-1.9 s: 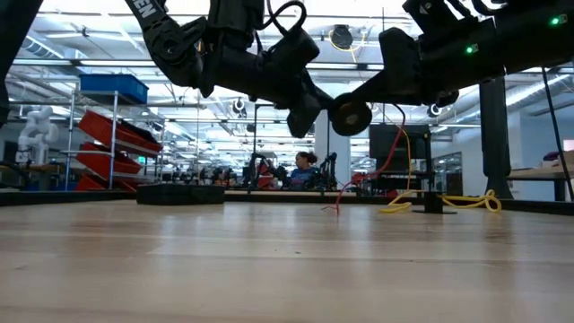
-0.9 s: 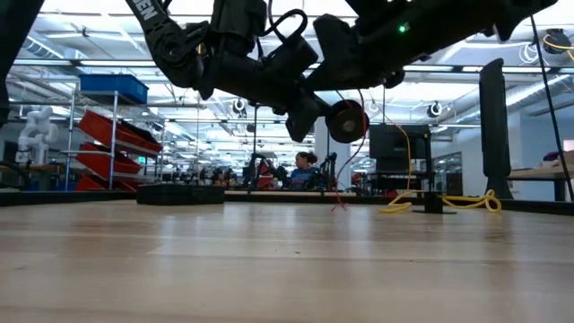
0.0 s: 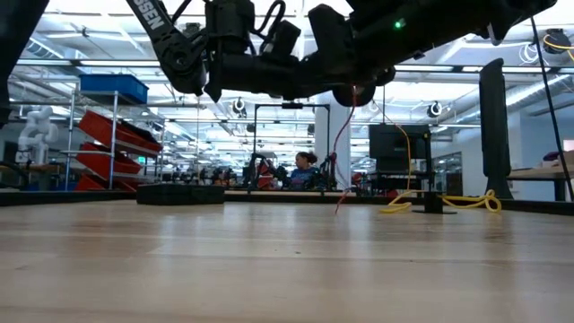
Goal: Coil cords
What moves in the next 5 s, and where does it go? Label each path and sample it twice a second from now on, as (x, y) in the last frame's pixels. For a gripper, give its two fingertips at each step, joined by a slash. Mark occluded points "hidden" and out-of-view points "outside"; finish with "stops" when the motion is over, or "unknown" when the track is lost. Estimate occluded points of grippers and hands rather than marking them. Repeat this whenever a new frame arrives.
black spool of red wire: (353, 87) hidden (353, 54) (351, 46) (355, 43) (354, 45) stops
red wire: (341, 151) (353, 151) (358, 152) (357, 151) (355, 153) (339, 154) (322, 155) (312, 156) stops
robot's left gripper: (337, 85)/(337, 85) (342, 75)/(342, 75) (344, 63)/(344, 63) (343, 55)/(343, 55) (341, 56)/(341, 56) stops
robot's right gripper: (296, 80)/(299, 81) (299, 91)/(302, 90) (307, 112)/(310, 111) (319, 143)/(319, 143) (327, 137)/(330, 133) (340, 116)/(349, 107) (332, 120)/(342, 116) (325, 131)/(336, 131) (308, 114)/(318, 115) (302, 108)/(310, 110) (302, 108)/(302, 108)

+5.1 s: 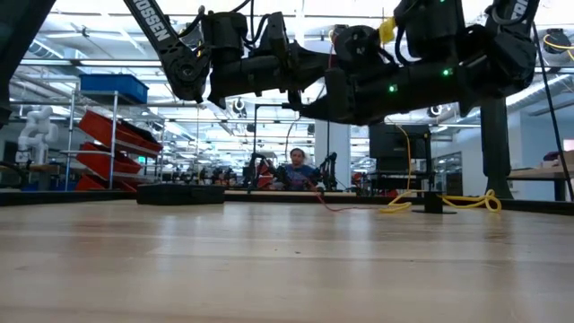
black spool of red wire: (354, 48) (354, 50) (328, 86) (314, 100) (312, 131) (317, 141) (327, 123) (337, 100) (340, 100) (347, 145) (355, 191)
red wire: (312, 158) (316, 170) (323, 180) (330, 178) (346, 175) (357, 174) (342, 170) (332, 161) (326, 165) (308, 182) (289, 199)
robot's left gripper: (341, 60)/(341, 60) (339, 65)/(339, 65) (316, 93)/(316, 93) (302, 102)/(302, 102) (296, 133)/(296, 133) (303, 145)/(303, 145) (312, 123)/(312, 123) (320, 101)/(320, 101) (329, 83)/(329, 83) (318, 113)/(319, 114) (310, 130)/(312, 134)
robot's right gripper: (302, 111)/(303, 111) (309, 147)/(309, 147) (326, 168)/(326, 168) (331, 160)/(331, 160) (340, 115)/(340, 115) (339, 116)/(339, 116) (331, 96)/(331, 96) (318, 80)/(318, 80) (323, 100)/(323, 100) (323, 102)/(326, 100) (348, 155)/(361, 146)

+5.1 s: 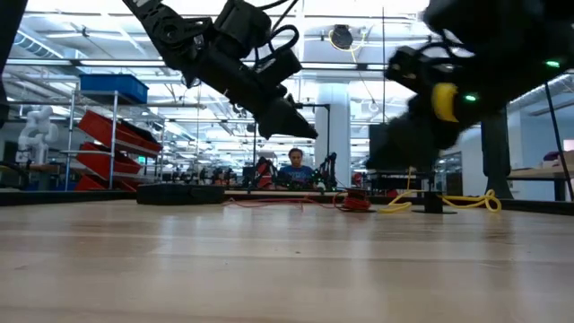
robot's left gripper: (314, 132)/(316, 136) (339, 159)/(338, 165) (369, 171)/(369, 182) (366, 178)/(365, 189) (362, 186)/(360, 197) (364, 187)/(363, 198) (369, 194)/(369, 195) (366, 193)/(366, 193) (368, 195)/(368, 195) (368, 190)/(368, 194) (358, 183)/(357, 197)
robot's right gripper: (364, 162)/(376, 152) (397, 179)/(407, 172) (394, 175)/(404, 168) (394, 174)/(404, 168) (393, 172)/(403, 166) (392, 171)/(403, 165) (392, 171)/(402, 165) (391, 164)/(402, 156) (400, 185)/(407, 173) (383, 195)/(388, 183) (381, 196)/(387, 185)

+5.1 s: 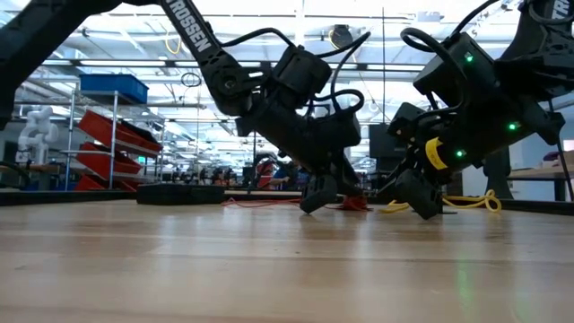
black spool of red wire: (355, 199) (356, 199) (356, 198) (359, 182) (369, 143) (380, 107) (386, 78) (389, 56) (377, 63) (365, 70) (355, 77)
red wire: (285, 203) (285, 203) (285, 203) (286, 201) (293, 195) (316, 184) (332, 180) (345, 177) (345, 180) (345, 183) (345, 186)
robot's left gripper: (357, 182)/(357, 195) (354, 191)/(353, 202) (356, 195)/(356, 196) (360, 175)/(360, 175) (367, 123)/(367, 123) (375, 90)/(375, 90) (382, 74)/(382, 74) (387, 31)/(387, 31) (394, 21)/(394, 21) (376, 8)/(376, 8) (349, 62)/(349, 62)
robot's right gripper: (381, 196)/(387, 185) (379, 193)/(385, 183) (377, 192)/(384, 181) (376, 187)/(384, 179) (390, 145)/(397, 142) (385, 137)/(392, 136) (363, 124)/(368, 124) (357, 113)/(363, 114) (360, 113)/(360, 113) (375, 125)/(375, 125) (371, 125)/(371, 125)

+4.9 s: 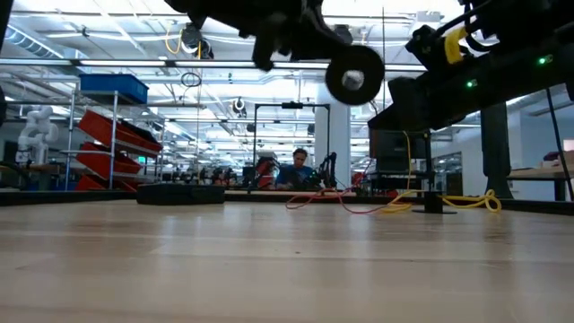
black spool of red wire: (355, 75) (356, 85) (357, 94) (361, 83) (368, 52) (362, 31) (336, 9) (312, 1) (289, 33) (289, 76) (300, 81)
red wire: (345, 186) (343, 185) (342, 183) (343, 178) (350, 167) (356, 153) (356, 135) (355, 133) (353, 130) (344, 126) (335, 130)
robot's left gripper: (354, 52)/(354, 52) (340, 94)/(340, 94) (356, 91)/(356, 91) (358, 63)/(358, 63) (361, 33)/(361, 33) (358, 18)/(358, 18) outside outside (285, 0)/(285, 0) (291, 74)/(291, 74) (306, 61)/(306, 61)
robot's right gripper: (373, 125)/(373, 125) (365, 127)/(365, 127) (357, 113)/(357, 113) (354, 86)/(355, 86) (345, 70)/(345, 70) (348, 73)/(349, 73) (351, 90)/(351, 90) (354, 108)/(354, 108) (354, 107)/(354, 107) (334, 75)/(334, 75) (336, 84)/(336, 84)

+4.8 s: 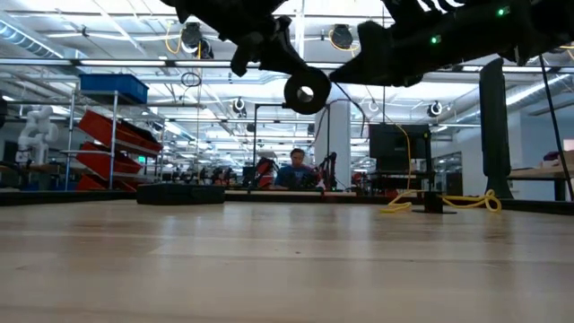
black spool of red wire: (307, 91) (290, 66) (290, 79) (290, 92) (297, 79) (305, 62) (307, 57) (306, 59) (300, 65) (281, 85) (281, 112)
red wire: (335, 123) (334, 140) (320, 161) (306, 182) (306, 184) (306, 183) (305, 182) (305, 183) (303, 184) (303, 187) (309, 180)
robot's left gripper: (309, 74)/(309, 74) (292, 48)/(292, 49) (286, 72)/(286, 72) (292, 87)/(292, 87) (302, 60)/(302, 60) (307, 43)/(307, 43) (310, 38)/(310, 38) (308, 41)/(308, 41) (306, 43)/(306, 43) (281, 76)/(281, 76) (281, 98)/(281, 98)
robot's right gripper: (332, 76)/(332, 76) (340, 88)/(340, 88) (339, 68)/(339, 68) (341, 92)/(342, 92) (311, 144)/(316, 142) (302, 163)/(307, 160) (284, 163)/(289, 161) (285, 169)/(288, 168) (287, 172)/(288, 171) (291, 180)/(291, 180) (290, 124)/(290, 124)

